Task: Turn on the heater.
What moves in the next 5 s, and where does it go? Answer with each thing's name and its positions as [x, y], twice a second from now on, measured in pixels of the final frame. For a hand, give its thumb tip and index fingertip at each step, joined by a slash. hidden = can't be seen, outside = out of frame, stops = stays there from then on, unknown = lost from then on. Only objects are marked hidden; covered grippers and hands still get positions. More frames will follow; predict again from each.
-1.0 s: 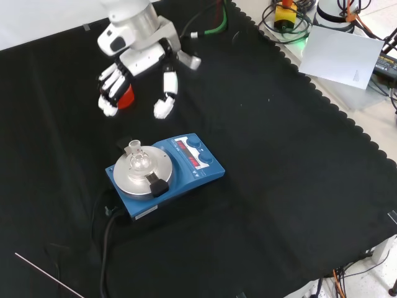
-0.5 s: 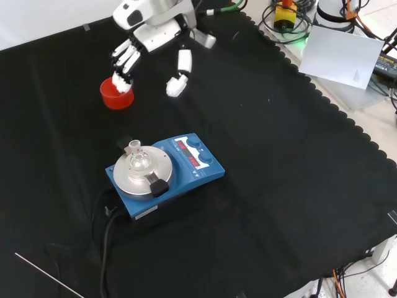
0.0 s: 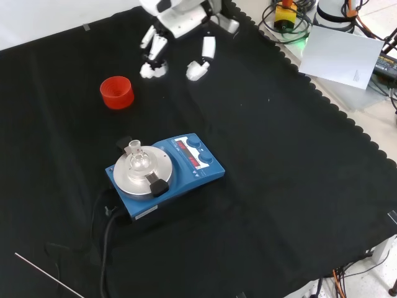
white robot hand: [192, 76]/[147, 74] [216, 68]/[177, 70] [221, 71]/[188, 77] [225, 73]/[199, 85] [230, 77]/[206, 94] [234, 83]/[208, 105] [243, 94]/[217, 120] [254, 109]/[231, 138] [248, 113]/[225, 142] [241, 116]/[218, 145] [232, 118]/[209, 146]

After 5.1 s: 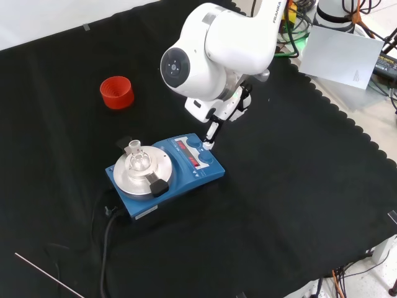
white robot hand: [230, 119]/[207, 147] [228, 121]/[205, 148] [226, 123]/[203, 150] [224, 124]/[201, 152] [225, 124]/[202, 152] [226, 125]/[202, 152] stops

